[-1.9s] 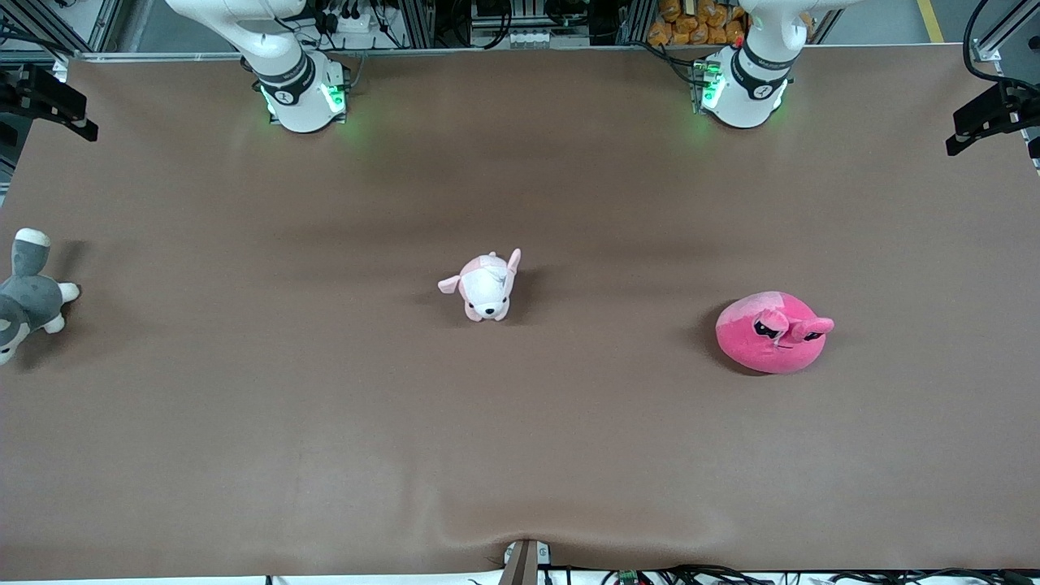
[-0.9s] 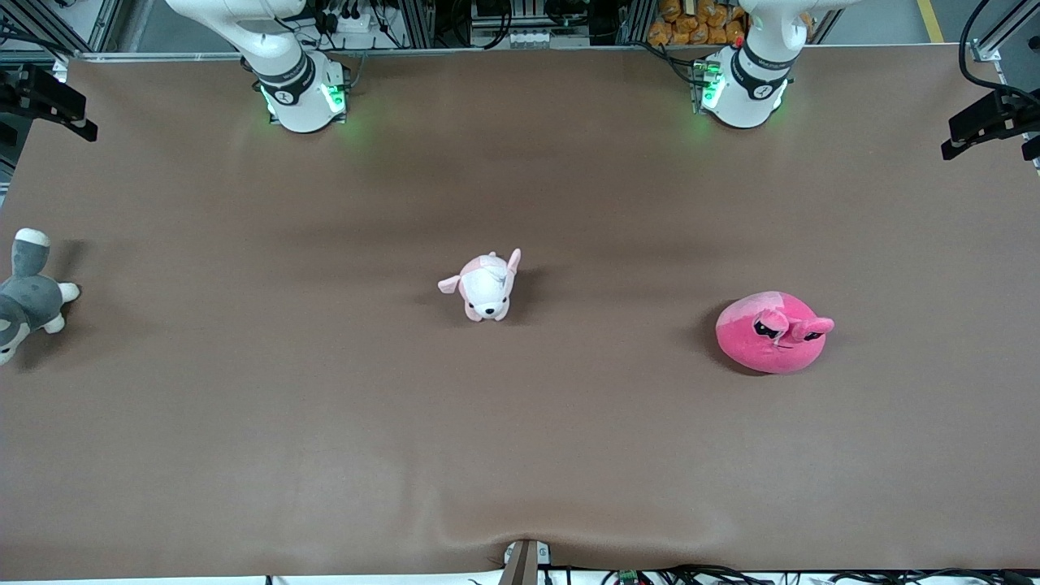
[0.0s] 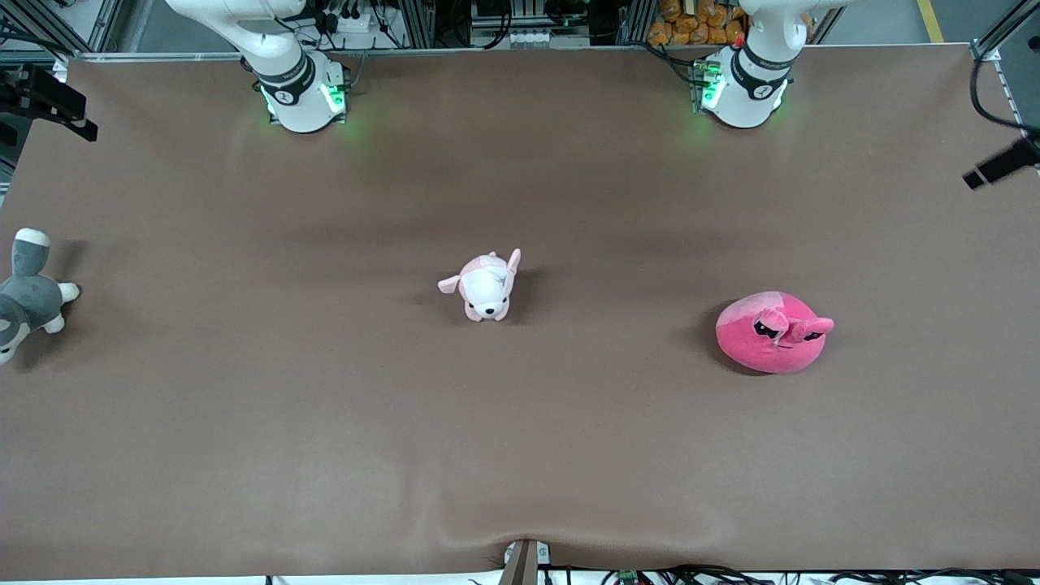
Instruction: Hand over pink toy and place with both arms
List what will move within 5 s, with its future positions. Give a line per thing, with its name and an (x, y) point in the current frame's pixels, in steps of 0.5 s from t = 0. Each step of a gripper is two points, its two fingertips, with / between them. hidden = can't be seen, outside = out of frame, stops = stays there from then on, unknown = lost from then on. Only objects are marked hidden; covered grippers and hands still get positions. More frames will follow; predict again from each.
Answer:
round pink plush toy: (772, 332) (772, 332) (772, 332) (772, 332) (772, 332) (772, 332) (774, 335) (774, 336) (704, 299) (625, 279) (584, 257)
robot's left gripper: (974, 181)/(1032, 149) (983, 264)/(993, 210) (890, 320)/(875, 265) (852, 333)/(833, 283) (837, 334)/(820, 287) (822, 340)/(810, 305) (815, 327)/(813, 321) (806, 313)/(804, 307) (740, 286)/(738, 280) (649, 251)/(646, 244) (596, 221)/(593, 214)
robot's right gripper: (17, 139)/(93, 135) (17, 139)/(93, 135) (17, 139)/(93, 135) (17, 139)/(93, 135) (17, 139)/(93, 135) (17, 139)/(93, 135) (17, 139)/(93, 135) (17, 142)/(93, 138) (24, 202)/(94, 201) (81, 209)/(135, 221) (253, 176)/(290, 216)

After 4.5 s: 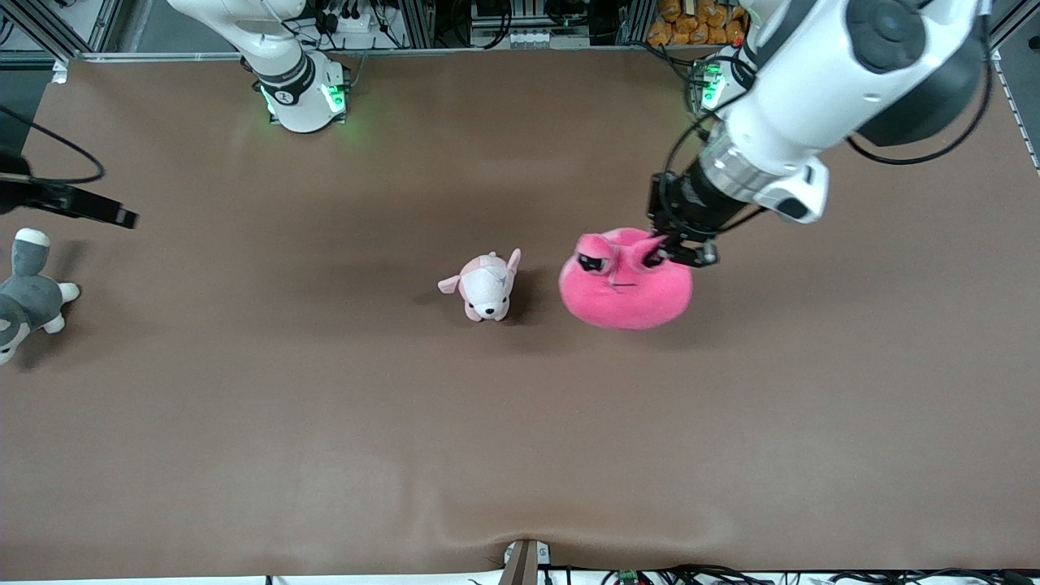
round pink plush toy: (626, 280) (585, 257) (544, 235) (513, 217) (512, 213) (513, 217) (431, 260) (310, 307) (232, 330) (224, 327) (213, 330)
robot's left gripper: (650, 251)/(647, 245) (597, 221)/(593, 215) (548, 187)/(545, 181) (525, 177)/(522, 171) (524, 177)/(521, 171) (525, 178)/(520, 169) (546, 190)/(531, 159) (722, 183)/(716, 121) (833, 206)/(858, 154) (863, 215)/(912, 176) (862, 217)/(923, 190)
robot's right gripper: (79, 209)/(133, 221) (250, 177)/(288, 216) (408, 177)/(419, 237) (444, 175)/(436, 239) (484, 162)/(481, 194) (484, 184)/(484, 194) (432, 229)/(431, 238) (262, 285)/(262, 293) (186, 311)/(187, 318) (182, 305)/(187, 326) (131, 267)/(151, 315)

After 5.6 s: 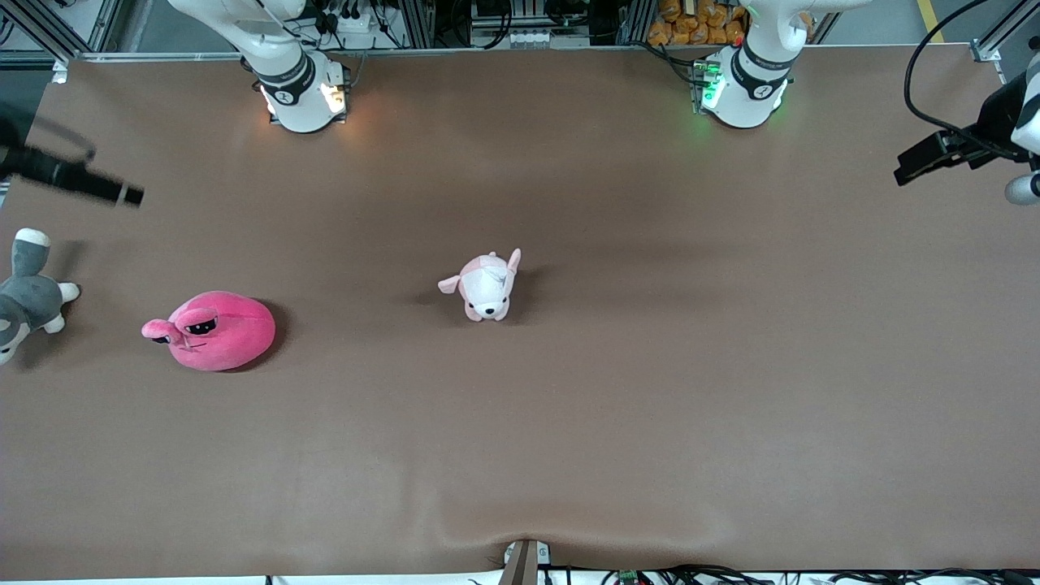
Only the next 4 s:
robot's left gripper: (903, 180)/(971, 162) (905, 166)/(972, 149) (892, 167)/(959, 157) (900, 162)/(972, 160) (911, 158)/(986, 156) (912, 156)/(986, 154) stops
robot's right gripper: (84, 175)/(139, 195) (56, 145)/(128, 147) stops

